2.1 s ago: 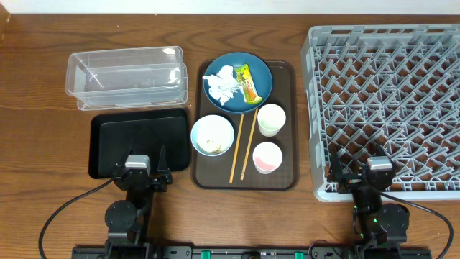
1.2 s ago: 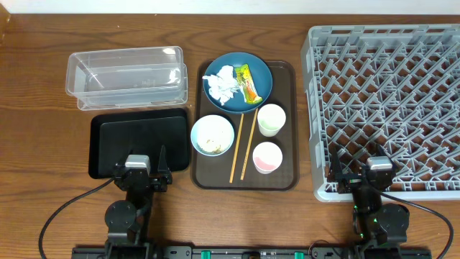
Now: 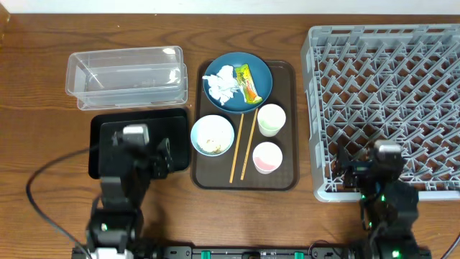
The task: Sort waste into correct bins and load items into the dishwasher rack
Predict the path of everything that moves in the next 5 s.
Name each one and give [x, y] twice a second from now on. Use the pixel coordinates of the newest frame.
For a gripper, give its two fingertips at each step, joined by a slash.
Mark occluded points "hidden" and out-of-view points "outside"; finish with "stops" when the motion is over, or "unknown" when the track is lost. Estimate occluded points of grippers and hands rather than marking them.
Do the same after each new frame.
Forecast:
crumpled white napkin: [222, 84] [222, 84] [222, 84] [222, 84] [222, 84] hidden [213, 77] [186, 58] hidden [157, 81] [157, 81]
robot's left gripper: [139, 140]/[167, 139] [143, 146]/[172, 143] [145, 122]/[173, 118] [182, 68]/[209, 68] [214, 82]/[238, 84] [214, 91]/[233, 94] [222, 94]/[223, 94] [188, 58]/[189, 58] [146, 62]/[158, 59] [182, 55]/[203, 55] [221, 75]/[247, 73]
robot's right gripper: [339, 143]/[379, 143] [334, 131]/[374, 131] [329, 130]/[367, 129] stops

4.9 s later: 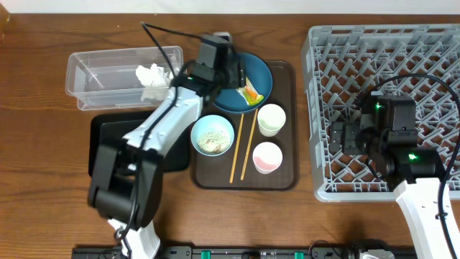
yellow snack wrapper: [247, 85] [247, 85] [247, 85] [251, 85] [241, 88] [199, 63] [176, 69] [154, 75] [140, 78] stops
robot's left gripper: [221, 70]/[245, 69] [222, 78]/[248, 74] [233, 86]/[258, 83] [241, 87]/[251, 86] [234, 86]/[235, 86] [186, 62]/[187, 61] [133, 71]/[134, 70] [125, 80]/[135, 64] [130, 78]/[156, 61] [189, 110]/[220, 107] [217, 128]/[243, 130]

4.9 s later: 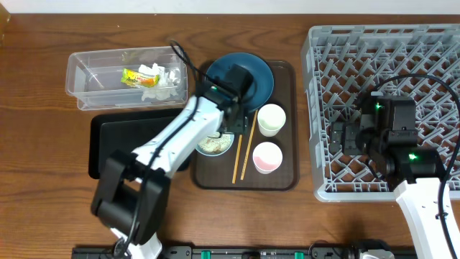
light blue bowl: [213, 135] [213, 135] [212, 135] [209, 135] [177, 131] [159, 134] [149, 140] [149, 126] [150, 123] [148, 124] [153, 123]
leftover rice: [213, 140] [213, 140] [213, 140] [210, 140] [179, 137] [156, 141] [142, 150] [143, 153] [147, 151] stops
robot's left gripper: [213, 125]/[240, 127] [226, 137]/[240, 139] [232, 138]/[233, 138] [230, 138]/[230, 138] [198, 123]/[198, 123] [171, 123]/[172, 123] [149, 127]/[150, 126] [145, 114]/[145, 113] [144, 111]/[144, 110] stops

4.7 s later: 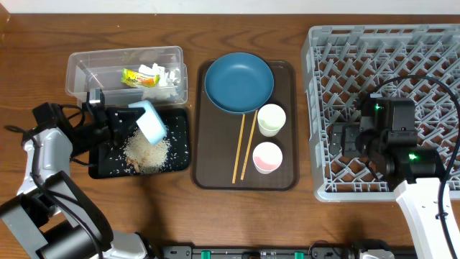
light blue bowl: [148, 123] [156, 124] [164, 124] [199, 129] [222, 137] [225, 137] [224, 137] hidden [224, 137] stops
pink cup: [267, 158] [267, 158] [267, 158] [267, 158] [267, 158] [267, 158] [266, 160] [259, 151] [249, 123] [261, 104] [272, 115]
robot's left gripper: [143, 110]/[143, 110] [142, 111]/[142, 111] [155, 112]/[155, 112] [217, 129]/[218, 129] [235, 138]/[238, 139] [231, 135]/[244, 139] [249, 148]/[261, 154] [255, 159]/[255, 159] [231, 116]/[231, 115] [254, 111]/[254, 111] [264, 120]/[264, 119]
robot's right gripper: [329, 133]/[367, 133] [329, 134]/[367, 134] [329, 134]/[367, 134] [329, 134]/[367, 134] [329, 134]/[367, 134] [329, 134]/[367, 134] [329, 134]/[367, 134] [329, 135]/[367, 135] [324, 126]/[361, 125] [285, 142]/[300, 123] [279, 132]/[286, 107]

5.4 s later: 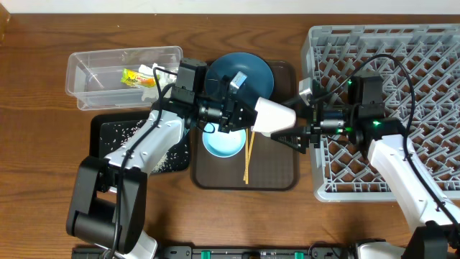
pink cup: [274, 117] [274, 117] [274, 117] [318, 109] [363, 102] [390, 97] hidden [458, 153] stops
robot's left gripper: [265, 121]/[265, 120] [265, 121]/[265, 121] [264, 122]/[267, 118] [242, 123]/[255, 115] [185, 118]/[207, 114] [172, 117]/[196, 114] [171, 119]/[196, 115] [171, 119]/[196, 116] [171, 119]/[196, 116] [171, 119]/[196, 115] [209, 98]/[233, 100]
robot's right gripper: [271, 135]/[274, 110] [271, 132]/[273, 111] [271, 130]/[273, 112] [280, 119]/[289, 109] [338, 108]/[357, 108] [422, 112]/[447, 122] outside [459, 145]/outside [458, 117]/outside [452, 100]/outside [384, 92]/[413, 107]

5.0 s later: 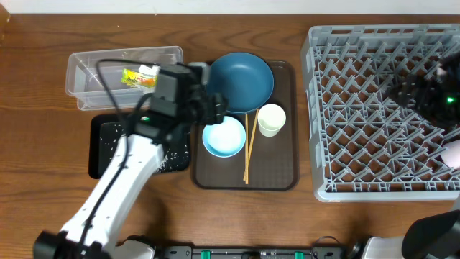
pale green cup: [271, 120] [271, 121] [267, 121] [256, 110] [245, 99] [248, 99] [252, 103] [254, 104] [254, 104] [257, 105] [271, 110]
robot's left gripper: [209, 98]/[233, 100] [248, 112]/[270, 119] [254, 123]/[261, 125] [255, 128]/[256, 128] [239, 101]/[239, 101] [234, 104]/[235, 104] [240, 106]/[240, 106] [241, 108]/[241, 108] [241, 108]/[241, 108] [234, 113]/[240, 108] [201, 115]/[212, 111]
robot's right gripper: [384, 92]/[413, 107] [372, 95]/[405, 107] [373, 95]/[406, 107] [373, 96]/[405, 108] [369, 96]/[401, 105] [305, 122]/[321, 112] [269, 137]/[274, 114] [254, 127]/[256, 98] [254, 118]/[254, 99] [254, 118]/[256, 101] [288, 113]/[300, 104]

